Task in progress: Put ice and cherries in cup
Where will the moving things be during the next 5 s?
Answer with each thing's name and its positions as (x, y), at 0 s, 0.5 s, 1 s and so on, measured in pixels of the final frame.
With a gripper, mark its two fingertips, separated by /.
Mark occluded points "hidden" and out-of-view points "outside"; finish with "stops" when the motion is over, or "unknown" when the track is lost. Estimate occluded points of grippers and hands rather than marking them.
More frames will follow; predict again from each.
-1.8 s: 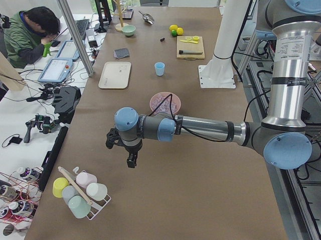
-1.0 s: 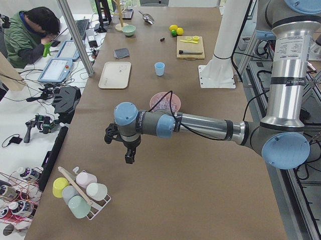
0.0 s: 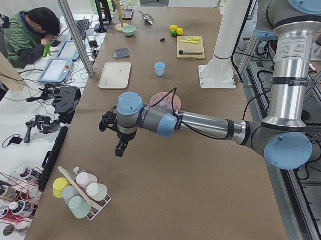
robot's left gripper: (121, 154)/(129, 138) (114, 149)/(123, 134) (109, 132)/(120, 119) (118, 117)/(125, 103) (136, 102)/(140, 89) (156, 97)/(160, 86) (166, 106)/(169, 95) (169, 110)/(172, 100) (169, 109)/(171, 102) stops
robot's right gripper: (158, 1)/outside (157, 0)/outside outside (150, 6)/(151, 2) (150, 14)/(150, 10) stops

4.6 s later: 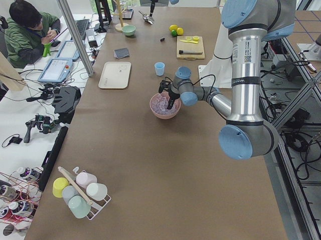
clear ice cube: (169, 109) (169, 109) (167, 104) (166, 97) (165, 87) (164, 71) (162, 64) hidden hidden hidden hidden
robot's left gripper: (168, 109)/(170, 102) (168, 109)/(170, 103) (168, 108)/(169, 105) (166, 103)/(167, 101) (162, 84)/(162, 81) (161, 67)/(161, 64) (161, 60)/(161, 58) (159, 62)/(159, 59) (160, 61)/(160, 56) (160, 68)/(160, 59) (160, 80)/(162, 70)

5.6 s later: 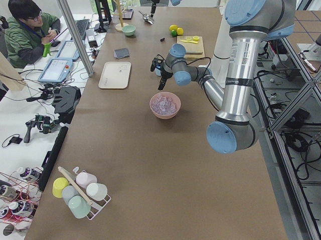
robot's left gripper: (157, 93)/(162, 84) (157, 97)/(161, 89) (159, 98)/(163, 92) (160, 102)/(164, 95) (161, 100)/(165, 93) (160, 100)/(165, 94) (161, 100)/(164, 95) (161, 99)/(163, 95) (162, 97)/(162, 96) (161, 95)/(161, 95) (157, 99)/(161, 94)

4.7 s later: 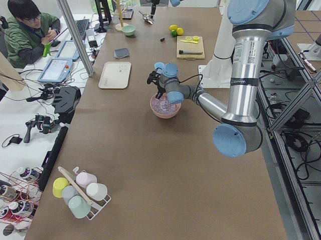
clear ice cube: (155, 101) (155, 101) (155, 101) (155, 101) (155, 101) (155, 101) (155, 101) (156, 99) (156, 96) (157, 93) (157, 86)
robot's left gripper: (159, 97)/(161, 94) (157, 99)/(160, 94) (155, 98)/(159, 93) (155, 99)/(159, 94) (155, 99)/(159, 93) (156, 101)/(160, 95) (156, 101)/(160, 96) (157, 100)/(160, 95) (158, 98)/(160, 96) (159, 95)/(161, 92) (158, 79)/(159, 76)

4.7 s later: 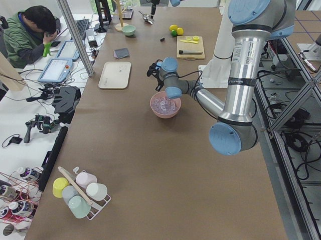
clear ice cube: (157, 91) (158, 80) (159, 70) hidden hidden hidden hidden hidden hidden hidden hidden
robot's left gripper: (159, 89)/(161, 86) (159, 71)/(160, 68) (159, 63)/(159, 60) (159, 62)/(160, 59) (160, 69)/(163, 59) (156, 82)/(160, 71) (155, 98)/(163, 88) (157, 103)/(166, 96) (161, 111)/(171, 105) (164, 114)/(173, 109) (166, 114)/(174, 109)

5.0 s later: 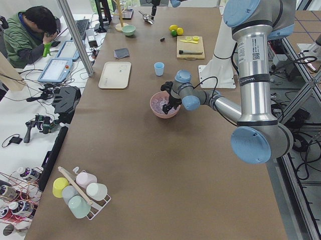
clear ice cube: (165, 113) (165, 113) (165, 109) (165, 106) (165, 103) (162, 88) (159, 73) (160, 64) (160, 61) (159, 62) hidden
robot's left gripper: (166, 114)/(174, 109) (167, 115)/(174, 111) (167, 115)/(174, 112) (168, 113)/(172, 111) (168, 107)/(172, 105) (162, 89)/(165, 86) (160, 68)/(162, 65) (160, 59)/(161, 56) (159, 60)/(159, 56) (158, 62)/(159, 56) (158, 62)/(160, 52)

